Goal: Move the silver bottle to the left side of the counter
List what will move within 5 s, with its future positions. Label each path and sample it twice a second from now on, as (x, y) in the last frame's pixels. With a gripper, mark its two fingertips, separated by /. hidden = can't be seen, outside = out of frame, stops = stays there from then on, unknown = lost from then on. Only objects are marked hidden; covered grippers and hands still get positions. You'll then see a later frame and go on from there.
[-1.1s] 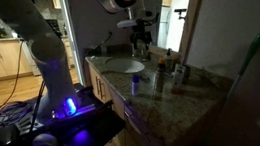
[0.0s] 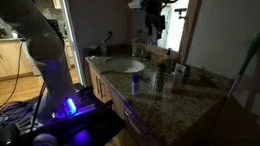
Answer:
silver bottle with orange cap: (160, 76) (160, 76) (160, 76) (160, 76) (160, 76) (160, 76) (162, 69) (165, 58) (158, 36) (140, 32) (126, 31)
gripper: (159, 39)/(151, 36) (159, 56)/(153, 52) (159, 61)/(155, 56) (164, 70)/(162, 64) (163, 71)/(162, 65) (162, 73)/(161, 67) (162, 72)/(161, 68) (167, 60)/(164, 56) (159, 27)/(155, 25) (144, 28)/(140, 27) (134, 26)/(129, 26)

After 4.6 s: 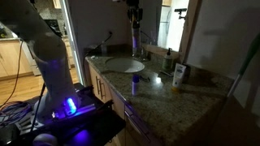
silver bottle with orange cap: (136, 32) (124, 31) (112, 31) (110, 33) (106, 36) (106, 38) (107, 41) (108, 43) (108, 45) (109, 47) (109, 48)
gripper: (139, 28)/(134, 27) (133, 26)/(128, 26) (114, 26)/(109, 25) (114, 28)/(109, 28) (109, 32)/(104, 32) (109, 33)/(104, 34) (110, 39)/(105, 38) (110, 39)/(106, 39) (110, 43)/(107, 43) stops

